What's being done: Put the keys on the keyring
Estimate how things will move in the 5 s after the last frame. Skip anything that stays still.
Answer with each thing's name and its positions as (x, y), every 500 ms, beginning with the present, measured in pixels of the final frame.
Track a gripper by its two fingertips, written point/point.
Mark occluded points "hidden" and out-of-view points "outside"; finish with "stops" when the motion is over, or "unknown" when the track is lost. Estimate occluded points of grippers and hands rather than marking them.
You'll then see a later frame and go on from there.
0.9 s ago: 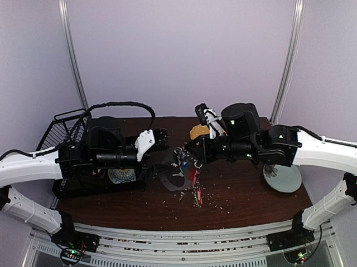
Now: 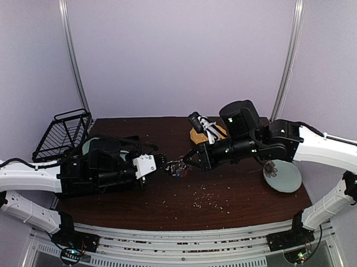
grey keyring plate with tagged keys: (173, 168) (177, 189) (176, 201) (179, 198) (177, 192) (177, 189) (177, 189) (178, 186) (179, 195) (183, 199) (188, 200)
robot's left gripper: (162, 165)/(162, 165) (159, 179)/(159, 179) (153, 168)/(155, 189) (160, 163)/(162, 168) (178, 181)/(181, 190) (171, 175)/(178, 186) (177, 180)/(180, 186) (180, 179)/(180, 180) (174, 175)/(174, 176) (167, 172)/(173, 192) (164, 177)/(168, 199)
robot's right gripper: (185, 159)/(185, 159) (182, 183)/(182, 183) (182, 190)/(182, 190) (183, 178)/(183, 178) (182, 171)/(182, 171) (183, 169)/(183, 169) (182, 169)/(182, 169) (182, 168)/(182, 168) (185, 177)/(185, 177) (191, 185)/(191, 185) (193, 182)/(193, 182)

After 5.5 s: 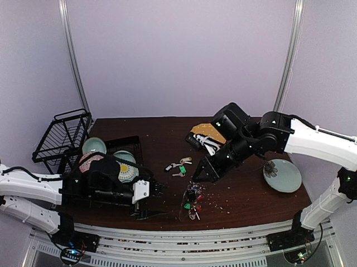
grey keyring plate with tagged keys: (191, 201) (189, 189) (188, 177) (173, 168) (163, 169) (175, 177) (184, 180) (180, 203) (173, 212) stops
robot's left gripper: (166, 188)/(166, 212) (175, 190)/(180, 220) (181, 184)/(182, 185) (157, 164)/(157, 164) (155, 161)/(155, 161) (169, 169)/(169, 169) (181, 177)/(181, 177) (175, 206)/(175, 206) (160, 212)/(152, 225) (153, 193)/(149, 213) (113, 131)/(133, 142)
robot's right gripper: (194, 179)/(194, 179) (193, 164)/(193, 164) (194, 158)/(194, 158) (196, 161)/(202, 159) (202, 163)/(208, 159) (220, 150)/(228, 149) (223, 154)/(231, 153) (220, 158)/(228, 157) (220, 159)/(228, 157) (224, 156)/(233, 155) (262, 143)/(280, 150)

